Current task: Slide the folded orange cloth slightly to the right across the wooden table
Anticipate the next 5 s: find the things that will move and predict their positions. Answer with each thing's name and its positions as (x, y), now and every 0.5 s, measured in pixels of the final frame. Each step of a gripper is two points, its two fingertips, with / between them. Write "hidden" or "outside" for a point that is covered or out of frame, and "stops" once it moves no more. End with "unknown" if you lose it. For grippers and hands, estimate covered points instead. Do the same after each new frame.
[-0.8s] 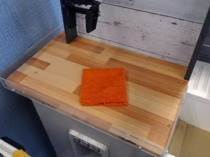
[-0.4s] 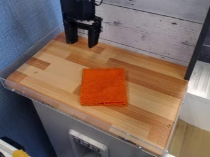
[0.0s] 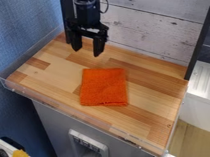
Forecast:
folded orange cloth: (104, 87) (104, 87) (104, 87) (104, 87) (104, 87) (104, 87) (104, 87) (104, 87) (106, 87) (110, 87) (120, 87)
black robot gripper: (76, 51)/(96, 56) (80, 61)/(101, 68) (82, 65)/(104, 72) (84, 68)/(106, 76) (91, 73)/(106, 78) (98, 78)/(104, 80) (101, 87)/(105, 88) (103, 91)/(106, 91) (105, 90)/(108, 91) (107, 88)/(112, 89) (109, 78)/(124, 83)

